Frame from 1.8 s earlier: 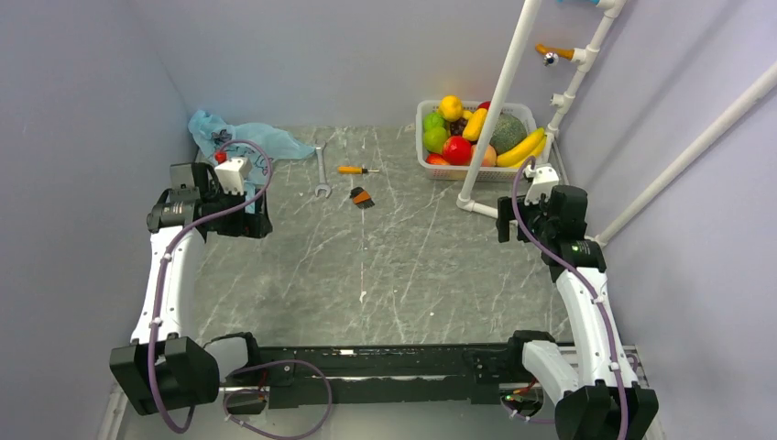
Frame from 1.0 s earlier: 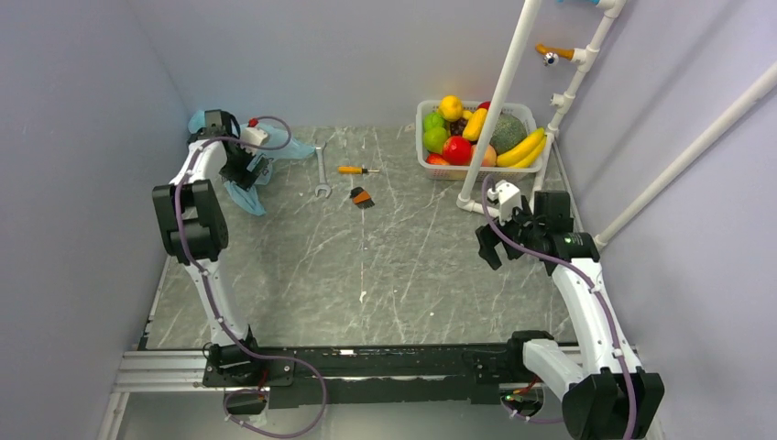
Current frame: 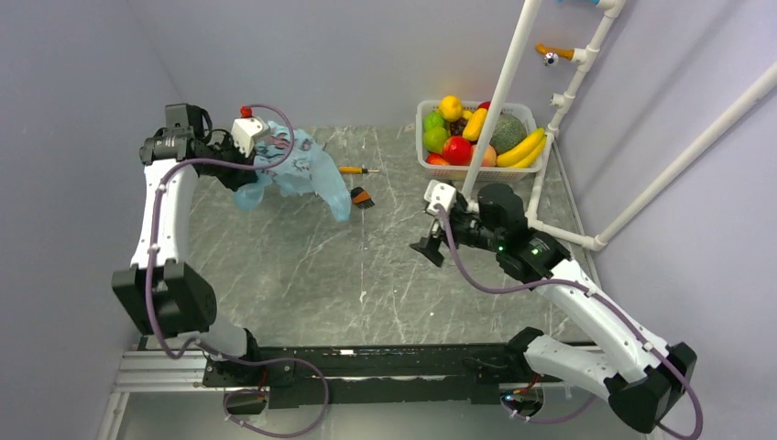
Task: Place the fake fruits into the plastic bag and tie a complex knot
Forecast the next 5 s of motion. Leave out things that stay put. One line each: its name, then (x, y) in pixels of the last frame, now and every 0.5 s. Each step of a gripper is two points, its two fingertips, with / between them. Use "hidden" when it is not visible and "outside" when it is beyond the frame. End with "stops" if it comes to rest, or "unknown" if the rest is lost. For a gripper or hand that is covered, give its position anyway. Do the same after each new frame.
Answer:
light blue plastic bag: (293, 169) (333, 212) (359, 233) (371, 229) (380, 230) (356, 230) (349, 241) (363, 260) (367, 262) (359, 261) (349, 267)
robot's left gripper: (259, 179)/(259, 179) (315, 214)/(315, 214) (333, 229)/(333, 229) (275, 184)/(296, 216) (300, 241)/(300, 243) (287, 218)/(287, 218) (308, 232)/(308, 232) (307, 219)/(309, 229) (287, 218)/(301, 252) (313, 231)/(313, 231) (327, 233)/(327, 233)
robot's right gripper: (411, 245)/(427, 207) (337, 266)/(341, 218) (341, 233)/(341, 229) (378, 213)/(378, 213) (385, 223)/(385, 222) (405, 243)/(424, 222) (348, 252)/(357, 210) (330, 250)/(330, 249) (352, 231)/(352, 230) (353, 237)/(354, 234) (336, 246)/(339, 200)

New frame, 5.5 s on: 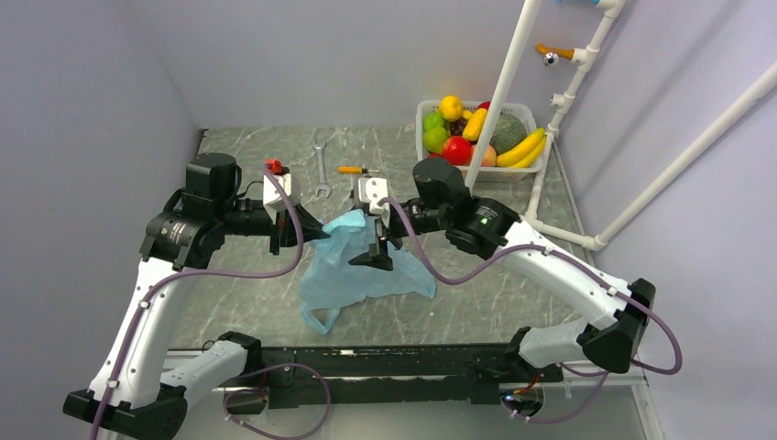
light blue plastic bag: (358, 267) (363, 272) (367, 277) (370, 277) (359, 261) (358, 247) (352, 255) (335, 240) (334, 231) stops
robot's left gripper: (331, 233)/(331, 233) (335, 233)/(335, 233) (282, 216)/(291, 255) (313, 235)/(314, 266) (279, 216)/(279, 216) (285, 205)/(285, 205) (281, 223)/(281, 223) (268, 233)/(268, 233) (273, 236)/(273, 236) (277, 237)/(277, 237) (265, 235)/(265, 235)
robot's right gripper: (349, 261)/(347, 216) (345, 235)/(346, 210) (361, 226)/(361, 226) (359, 226)/(359, 225) (410, 211)/(410, 211) (421, 192)/(421, 191) (412, 185)/(433, 158) (378, 278)/(389, 246) (357, 281)/(372, 251) (368, 275)/(378, 242) (380, 252)/(380, 251)

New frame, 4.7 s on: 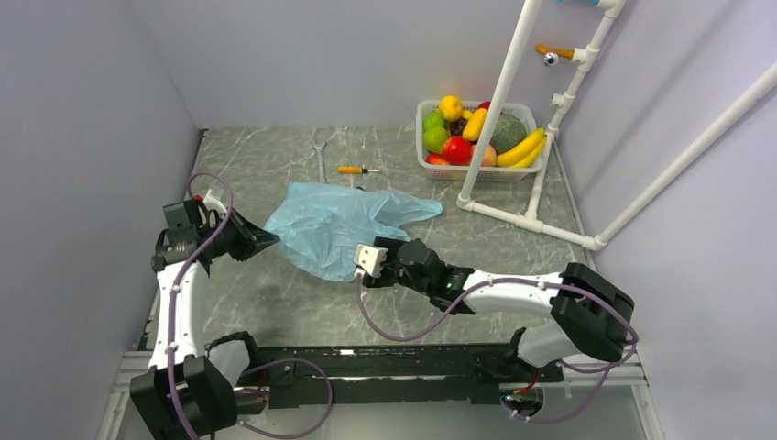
light blue plastic bag: (340, 226) (335, 237) (327, 265) (316, 273) (316, 273) (323, 268) (325, 261) (314, 250) (315, 245) (334, 212) (351, 218)
robot's left gripper: (278, 237)/(278, 237) (261, 231)/(261, 231) (248, 262)/(248, 262) (241, 200)/(266, 217) (280, 184)/(303, 190) (305, 203)/(309, 203) (280, 197)/(280, 197) (267, 172)/(297, 188) (334, 236)/(356, 265) (304, 228)/(309, 232) (324, 226)/(324, 226)
robot's right gripper: (369, 264)/(375, 242) (388, 248)/(388, 247) (393, 325)/(385, 292) (399, 268)/(409, 237) (409, 274)/(416, 249) (416, 259)/(416, 257) (417, 242)/(417, 242) (396, 234)/(396, 233) (391, 235)/(392, 235) (406, 239)/(406, 238) (403, 245)/(420, 218)

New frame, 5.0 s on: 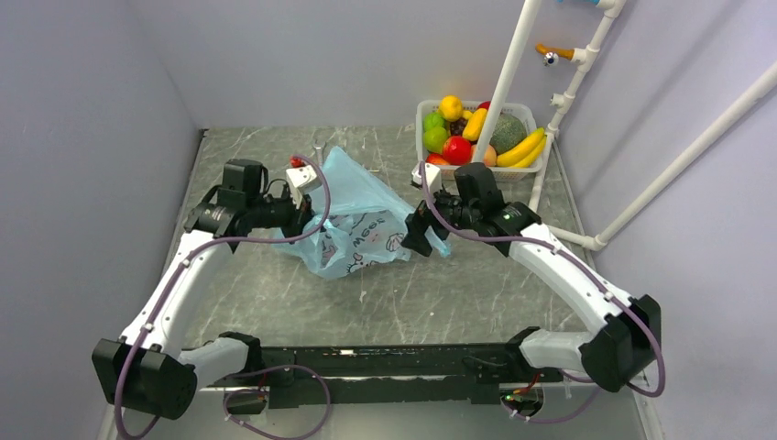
light blue plastic bag: (352, 219) (345, 238) (353, 239) (353, 236) (348, 231) (348, 236) (347, 237) (337, 242) (341, 237) stops
robot's left gripper: (327, 227)/(327, 227) (332, 243)/(332, 243) (336, 245)/(336, 245) (321, 205)/(322, 207) (272, 155)/(302, 171) (295, 195)/(325, 220) (286, 235)/(286, 235) (304, 233)/(304, 233) (300, 238)/(300, 238) (301, 231)/(301, 231) (299, 222)/(299, 222)
robot's right gripper: (401, 243)/(418, 215) (375, 229)/(393, 195) (373, 227)/(390, 192) (391, 251)/(392, 251) (383, 229)/(383, 229) (378, 221)/(378, 221) (389, 232)/(389, 232) (356, 240)/(357, 233) (373, 215)/(390, 186) (380, 174)/(403, 139) (401, 151)/(431, 126)

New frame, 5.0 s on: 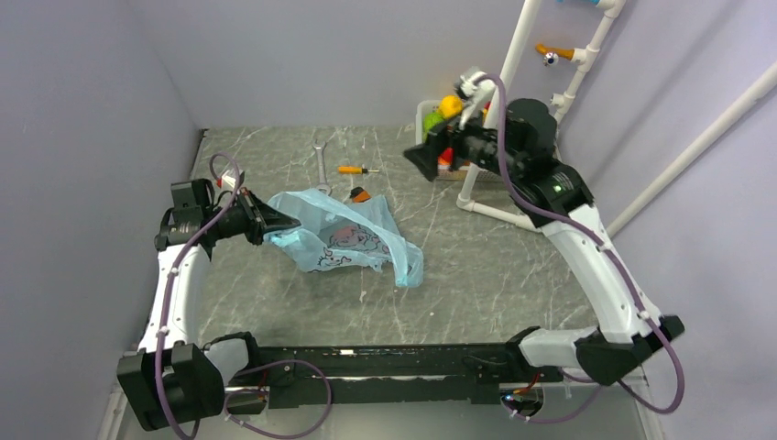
red fake apple: (456, 151) (456, 151) (456, 151) (456, 151) (456, 151) (456, 151) (456, 151) hidden (370, 173) (341, 222) (347, 204)
robot's right gripper: (403, 151)/(434, 126) (493, 176)/(527, 169) (424, 171)/(448, 143) (428, 160)/(441, 130) (447, 161)/(457, 134) (455, 165)/(465, 137) (454, 162)/(462, 141) (417, 152)/(429, 128) (360, 224)/(360, 185) (356, 231)/(359, 201) (351, 223)/(355, 194)

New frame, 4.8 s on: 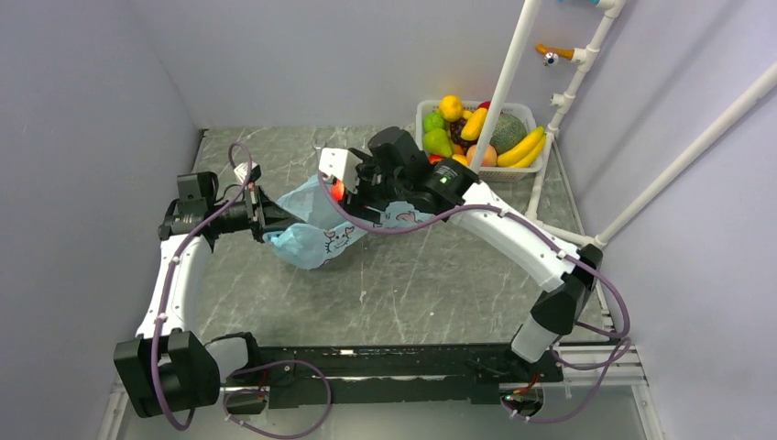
red fake apple: (345, 192) (353, 229) (339, 227) (339, 226) hidden hidden hidden (341, 235) (347, 238) (350, 237) (344, 234)
robot's left gripper: (305, 223)/(305, 223) (305, 225)/(305, 225) (304, 225)/(304, 225) (307, 225)/(307, 225) (294, 213)/(294, 213) (290, 228)/(290, 228) (292, 242)/(292, 242) (280, 210)/(280, 210) (288, 219)/(288, 219) (284, 218)/(284, 218) (274, 220)/(274, 220)
robot's right gripper: (351, 210)/(357, 180) (363, 242)/(366, 205) (385, 231)/(397, 187) (412, 235)/(412, 234) (393, 181)/(393, 181) (400, 210)/(400, 210) (410, 223)/(410, 223) (382, 170)/(403, 142) (329, 214)/(338, 176) (360, 254)/(360, 215) (352, 121)/(376, 85)

